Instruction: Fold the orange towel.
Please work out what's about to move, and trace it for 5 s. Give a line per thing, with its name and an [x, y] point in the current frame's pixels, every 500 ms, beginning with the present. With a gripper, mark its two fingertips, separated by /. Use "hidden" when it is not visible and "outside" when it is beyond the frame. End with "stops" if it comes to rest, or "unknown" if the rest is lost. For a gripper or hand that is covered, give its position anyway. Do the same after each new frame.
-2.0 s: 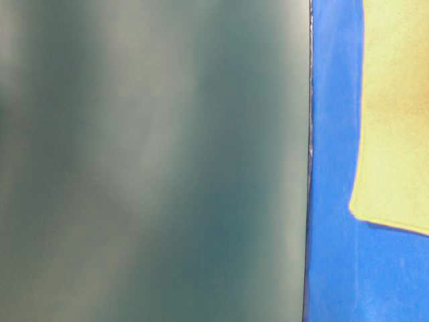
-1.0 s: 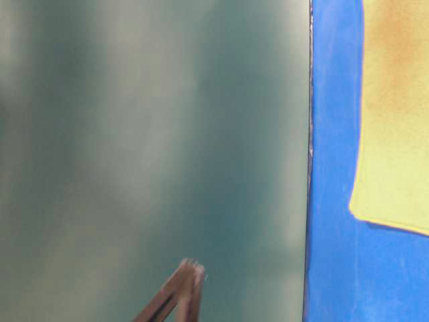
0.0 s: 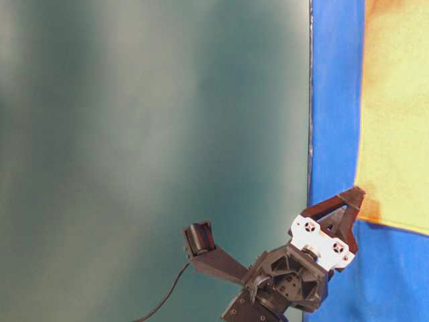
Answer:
orange towel: [395, 115] [395, 115] [392, 115] [381, 113] [401, 120] hidden hidden hidden hidden hidden hidden
robot's left gripper: [339, 208]/[355, 185] [363, 201]/[365, 199] [347, 198]/[349, 196] [332, 202]/[334, 200] [375, 212]/[379, 212] outside outside outside [391, 192]/[428, 200] [403, 195]/outside [427, 208]/outside

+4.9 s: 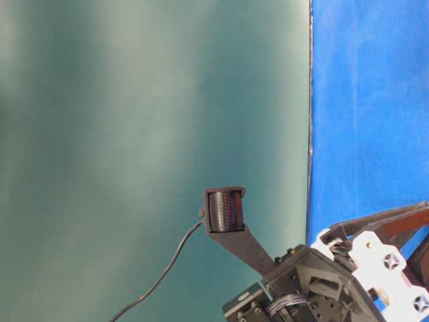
orange towel: hidden hidden [420, 171] [379, 146] [347, 109] [344, 71] [348, 46] [347, 23] [401, 13] [396, 46] [390, 79]
robot's left gripper: [425, 205]/outside outside [414, 206]/[418, 205] [299, 217]/[300, 218] [263, 185]/[264, 186] [256, 27]/[260, 28] outside outside outside outside outside
robot's right gripper: outside outside outside outside outside [228, 25]/[226, 21] [230, 99]/[227, 93] [227, 56]/[224, 52] [264, 74]/[259, 69] [282, 123]/[277, 117] [295, 133]/[279, 117]

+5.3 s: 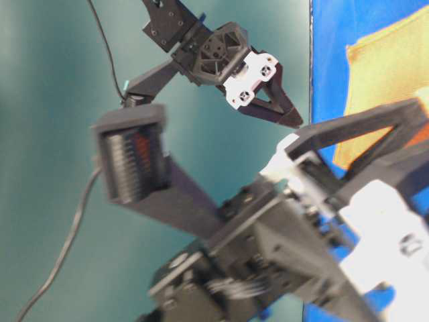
orange towel: [387, 97] [388, 101] [387, 105] [387, 105] [388, 104] [389, 103] [389, 102] [389, 98] [380, 97] [381, 94] [393, 88]
robot's left gripper: [421, 94]/outside [312, 203]/[364, 251] [225, 251]/[243, 276] [219, 269]/[231, 291] [248, 197]/[262, 186] [313, 174]/[334, 152] [347, 167]/[354, 160] [357, 161]/[360, 159] [318, 165]/[320, 163] [296, 164]/[298, 162] [360, 168]/[364, 168]
robot's right gripper: [294, 133]/[277, 116] [235, 68]/[225, 59] outside outside [286, 29]/[275, 19] [348, 65]/[331, 48] [367, 57]/[357, 49] [365, 57]/[358, 51] [328, 56]/[323, 50] [314, 54]/[310, 49] [364, 4]/[356, 8]

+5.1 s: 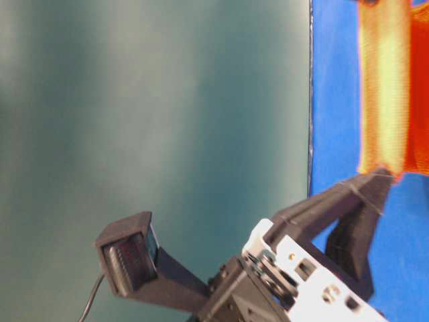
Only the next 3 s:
orange towel: [395, 87] [417, 87] stops
robot's left gripper: [378, 172]/[383, 174] outside outside [352, 183]/[394, 206] [217, 311]/outside outside outside

